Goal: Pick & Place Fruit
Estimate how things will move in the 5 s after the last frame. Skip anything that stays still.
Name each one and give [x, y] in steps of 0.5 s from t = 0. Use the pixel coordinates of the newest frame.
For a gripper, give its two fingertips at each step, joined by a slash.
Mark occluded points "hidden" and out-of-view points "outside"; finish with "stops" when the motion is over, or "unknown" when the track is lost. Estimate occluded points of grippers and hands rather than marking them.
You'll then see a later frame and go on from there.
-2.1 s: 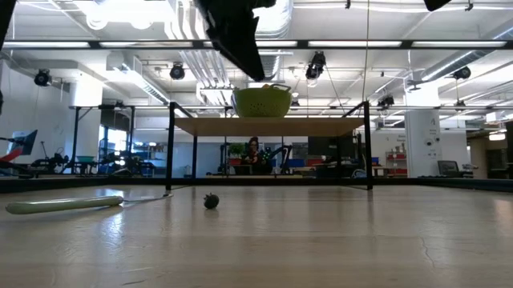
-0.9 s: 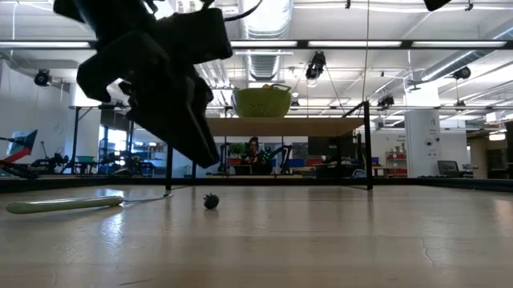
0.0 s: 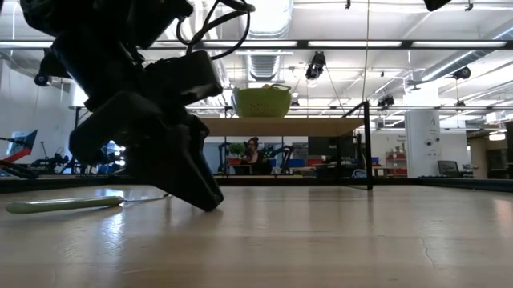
robot's left gripper: [224, 210]/[217, 217] [221, 216]/[215, 222] [218, 218]/[215, 222] [260, 173]/[259, 173] [303, 94]/[305, 92] [315, 48]/[318, 47] [294, 53]/[297, 53] [268, 67]/[272, 67] [257, 79]/[261, 80] [252, 82]/[260, 84] [249, 55]/[258, 55]

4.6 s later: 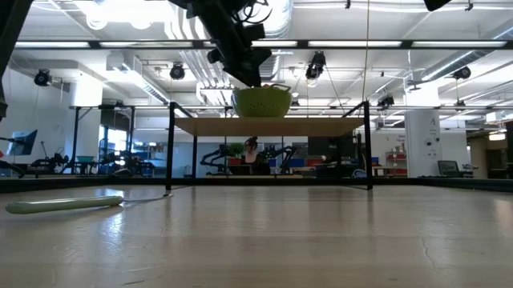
robot's left gripper: [252, 82]/[261, 84] [249, 47]/[257, 46] [235, 37]/[243, 32] [207, 29]/[211, 20] [192, 38]/[192, 27] [182, 33]/[174, 23] [162, 26]/[150, 15] [146, 39]/[133, 30] stops
robot's right gripper: outside outside outside outside outside outside outside outside outside/[342, 19] outside/[407, 31] outside/[465, 44]

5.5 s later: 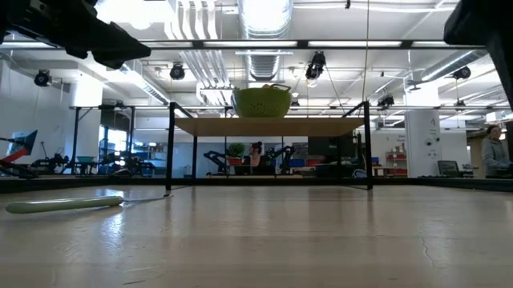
dark avocado: hidden hidden hidden hidden [510, 180] [499, 170] [484, 162] [405, 77] [337, 26] [297, 17] [283, 27]
robot's right gripper: outside outside outside outside outside outside/[507, 212] outside/[472, 204] [441, 115]/[402, 133] [329, 14]/[322, 44] [289, 22]/[290, 42] [269, 30]/[274, 44]

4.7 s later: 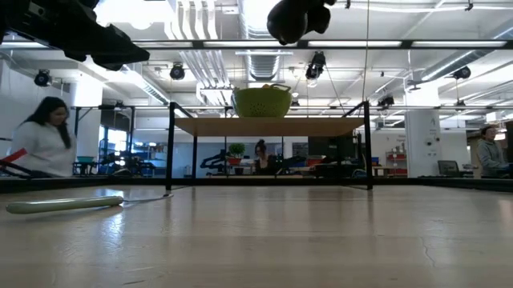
dark avocado: [287, 22] [280, 31] [276, 39] [271, 51] [266, 68] [265, 77] stops
robot's right gripper: [280, 27]/[282, 43] [266, 33]/[272, 44] [264, 45]/[272, 54] [257, 55]/[265, 64] [254, 74]/[263, 82] [254, 81]/[265, 88] [257, 67]/[269, 78] [272, 33]/[280, 47] [303, 30]/[305, 40] [321, 47]/[321, 49] [350, 31]/[350, 33]

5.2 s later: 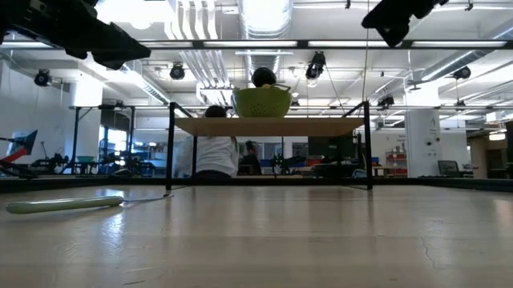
green-handled knife: [87, 203] [87, 203] [87, 203] [87, 203] [87, 203] [87, 203] [92, 203] [107, 202] [121, 199] [136, 199] [163, 197]
robot's left gripper: [145, 42]/[132, 33] [145, 22]/[128, 7] [129, 57]/[108, 44] [83, 130]/[80, 116] [64, 184]/[75, 176] [67, 201]/[81, 194] [66, 223]/[78, 221] [80, 220]/[82, 220] [91, 218]/[93, 218] [101, 216]/[102, 216] [141, 207]/[142, 206]
robot's right gripper: [361, 24]/[360, 26] [380, 4]/[377, 8] [380, 4]/[375, 11] [379, 6]/[372, 15] [377, 8]/[369, 18] [374, 12]/[369, 19] [373, 14]/[371, 17] [372, 15]/[371, 17] [365, 51]/[362, 54] [326, 73]/[319, 79] [282, 98]/[275, 105]

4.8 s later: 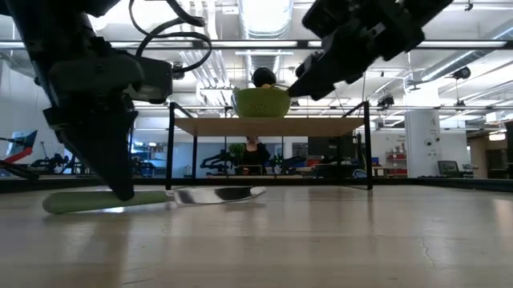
green-handled knife: [151, 198] [179, 196] [199, 195] [204, 194] [215, 182] [243, 151] [270, 121] [293, 85] [304, 47] [298, 38] hidden
robot's left gripper: [121, 211]/[122, 211] [156, 203]/[157, 203] [176, 196]/[177, 195] [179, 194]/[180, 194] [178, 194]/[179, 194] [180, 186]/[182, 185] [192, 129]/[193, 115] [202, 56]/[202, 38] [221, 26]/[220, 10] [242, 24]/outside [244, 23]/outside
robot's right gripper: [298, 86]/[290, 93] [268, 123]/[260, 129] [253, 154]/[244, 159] [250, 202]/[245, 203] [250, 204]/[250, 204] [262, 195]/[262, 195] [296, 148]/[296, 148] [324, 87]/[324, 87] [333, 69]/[333, 69] [313, 39]/[313, 39] [301, 1]/[301, 1]

